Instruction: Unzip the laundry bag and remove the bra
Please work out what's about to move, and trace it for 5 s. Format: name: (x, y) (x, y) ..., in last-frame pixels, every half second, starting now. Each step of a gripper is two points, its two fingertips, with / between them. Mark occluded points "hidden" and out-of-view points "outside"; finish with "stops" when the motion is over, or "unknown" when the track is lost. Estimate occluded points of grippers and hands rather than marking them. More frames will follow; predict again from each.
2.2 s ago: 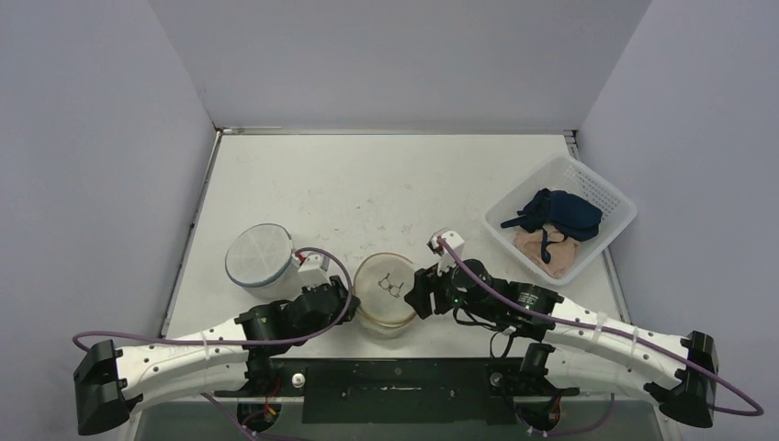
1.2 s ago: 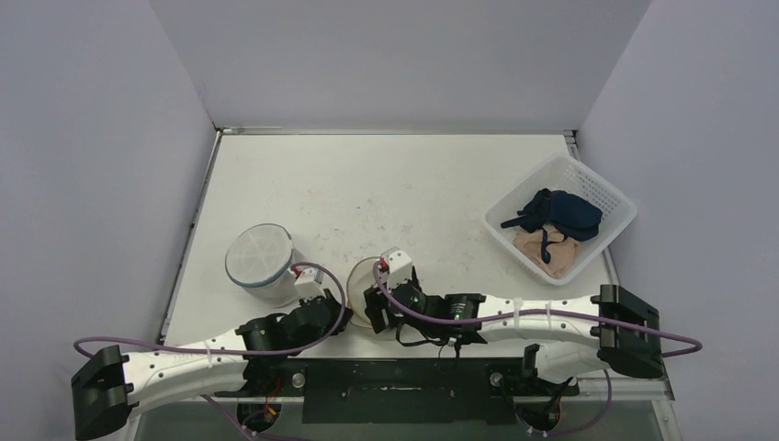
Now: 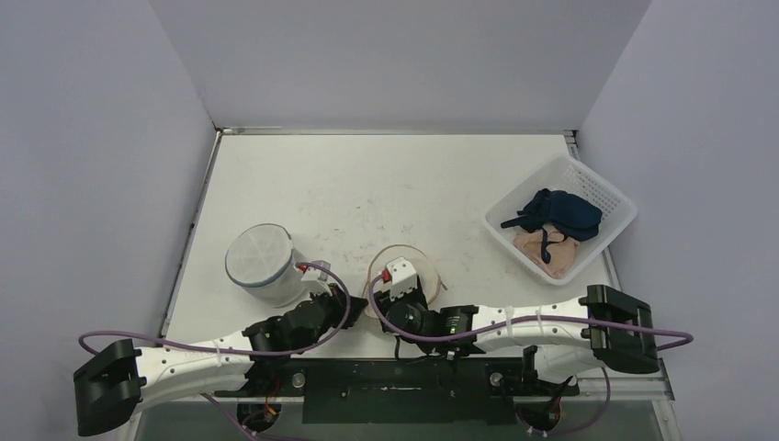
robot's left gripper: (364, 299)/(366, 299) (365, 299)/(367, 299) (366, 300)/(367, 300) (361, 272)/(363, 272) (354, 271)/(356, 271) (354, 282)/(356, 282) (356, 292)/(357, 292) (359, 298)/(360, 298) stops
robot's right gripper: (380, 304)/(399, 294) (376, 304)/(395, 293) (387, 299)/(390, 298) (397, 261)/(401, 259) (459, 254)/(462, 254) (467, 261)/(494, 262) (388, 291)/(407, 281) (387, 310)/(407, 297) (384, 275)/(410, 261) (390, 276)/(413, 263) (389, 284)/(407, 273)

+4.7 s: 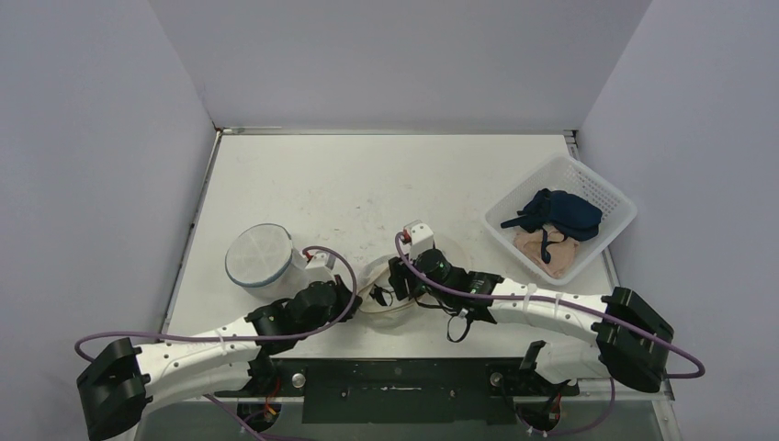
beige-rimmed mesh laundry bag: (407, 283) (405, 287) (402, 292) (403, 292) (405, 292) (405, 303) (405, 313) (407, 318) (408, 321) (407, 324) (407, 314)
white bra with black straps: (388, 291) (387, 296) (385, 298) (385, 298) (386, 298) (384, 305) (383, 311) (385, 311) (386, 311) (385, 311) (388, 304)
robot's right gripper: (391, 279)/(411, 268) (387, 287)/(404, 277) (393, 287)/(397, 285) (379, 296)/(384, 292) (376, 294)/(398, 280) (375, 305)/(392, 294) (360, 318)/(381, 300) (377, 310)/(404, 295) (374, 316)/(395, 304) (381, 312)/(385, 310) (390, 303)/(394, 300)

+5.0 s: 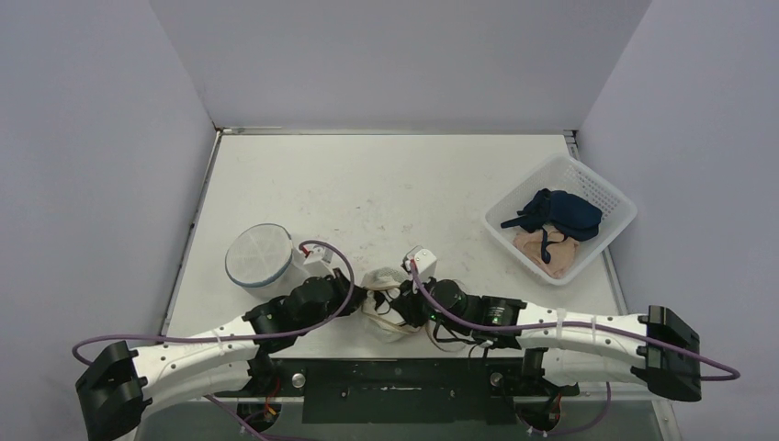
beige-rimmed mesh laundry bag: (407, 313) (397, 322) (398, 313) (402, 307) (407, 306) (408, 304) (411, 304) (425, 310) (434, 314) (437, 314) (442, 313)
white bra with black straps: (388, 303) (389, 300) (395, 289) (398, 277) (401, 270) (399, 263) (399, 262) (405, 280) (410, 290) stops
robot's left gripper: (364, 291)/(366, 290) (373, 268)/(375, 268) (369, 271)/(371, 271) (365, 280)/(367, 279) (366, 281)/(368, 281) (369, 285)/(371, 285) (359, 280)/(360, 280) (339, 275)/(367, 271) (366, 264)/(392, 273) (395, 275)/(408, 284) (402, 273)/(403, 274)
robot's right gripper: (392, 303)/(395, 300) (391, 316)/(393, 312) (402, 298)/(405, 294) (410, 277)/(415, 275) (414, 267)/(418, 266) (407, 252)/(410, 251) (416, 256)/(419, 255) (418, 274)/(422, 272) (421, 282)/(425, 281) (422, 285)/(425, 283) (414, 288)/(440, 271)

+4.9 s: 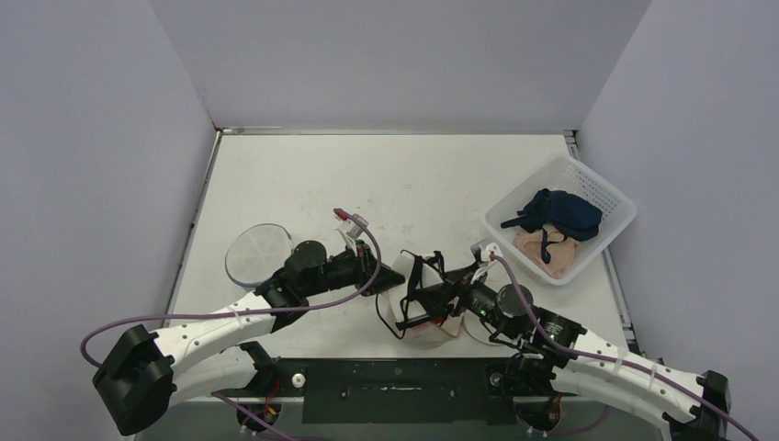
white bra with black straps: (413, 290) (410, 286) (409, 278) (408, 269) (417, 258) (478, 233) (538, 209) (557, 202) (558, 203) (566, 204) (567, 207)
robot's left gripper: (402, 274)/(404, 276) (400, 269)/(402, 270) (390, 254)/(392, 256) (392, 252)/(393, 254) (386, 244)/(395, 260) (340, 234)/(358, 238) (349, 266)/(370, 261) (353, 278)/(373, 272) (354, 285)/(374, 278) stops
robot's right gripper: (413, 290)/(438, 274) (415, 286)/(438, 268) (418, 289)/(437, 270) (405, 287)/(422, 270) (415, 268)/(417, 266) (481, 183)/(486, 184) (565, 181)/(568, 184) (544, 217)/(546, 220) (553, 207)/(555, 210) (552, 200)/(566, 220) (558, 180)/(581, 208)

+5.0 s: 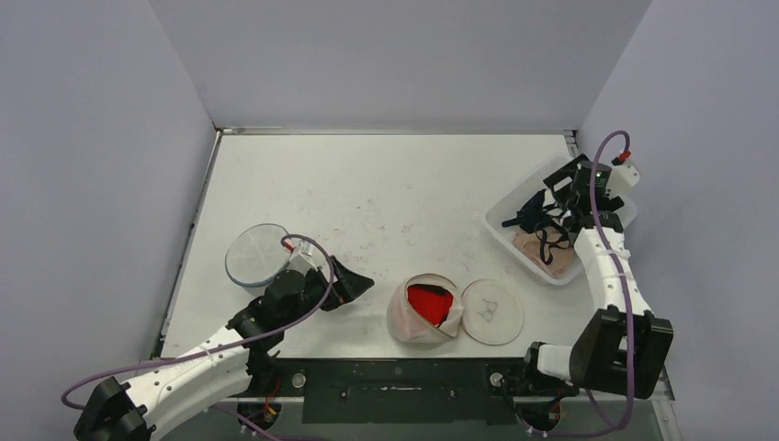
beige-rimmed mesh laundry bag: (444, 311) (444, 311) (444, 311) (443, 312) (419, 282) (421, 287) (424, 288) (427, 287) (430, 289) stops
red bra: (427, 306) (427, 306) (427, 307) (425, 309) (405, 281) (406, 291) (407, 294) (410, 293) (413, 295) stops
robot's left gripper: (351, 288)/(372, 280) (370, 286)/(398, 287) (396, 281)/(423, 289) (395, 292)/(397, 293) (375, 263)/(377, 263) (363, 283)/(365, 283) (376, 280)/(378, 280) (389, 280)/(391, 280) (390, 286)/(392, 287) stops
robot's right gripper: (555, 179)/(579, 207) (473, 203)/(502, 214) (444, 288)/(469, 288) (447, 300)/(463, 300) (435, 270)/(438, 269) (440, 282)/(443, 281) (427, 278)/(450, 273) (414, 290)/(433, 285) (425, 291)/(449, 289) (414, 283)/(438, 279) (416, 291)/(441, 288)

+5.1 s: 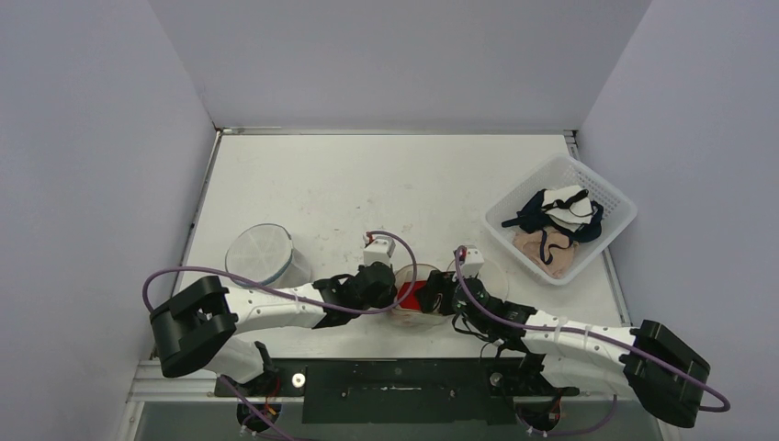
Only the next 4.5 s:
beige-rimmed mesh laundry bag: (436, 291) (436, 291) (436, 291) (428, 299) (419, 309) (415, 318) (415, 318) (413, 319) (413, 315) (413, 311)
red bra: (419, 297) (420, 296) (420, 296) (413, 289) (405, 281) (407, 297) (408, 299) (405, 301) stops
robot's left gripper: (393, 289)/(395, 289) (396, 292)/(398, 292) (396, 293)/(398, 294) (388, 263)/(389, 263) (379, 279)/(381, 279) (381, 293)/(382, 293) (381, 293)/(383, 293) (380, 293)/(382, 293) stops
robot's right gripper: (416, 292)/(442, 289) (415, 291)/(434, 289) (424, 290)/(427, 290) (416, 300)/(419, 298) (420, 280)/(423, 278) (422, 295)/(428, 293) (410, 299)/(434, 294) (413, 299)/(417, 298) (418, 283)/(421, 281) (410, 293)/(417, 287)

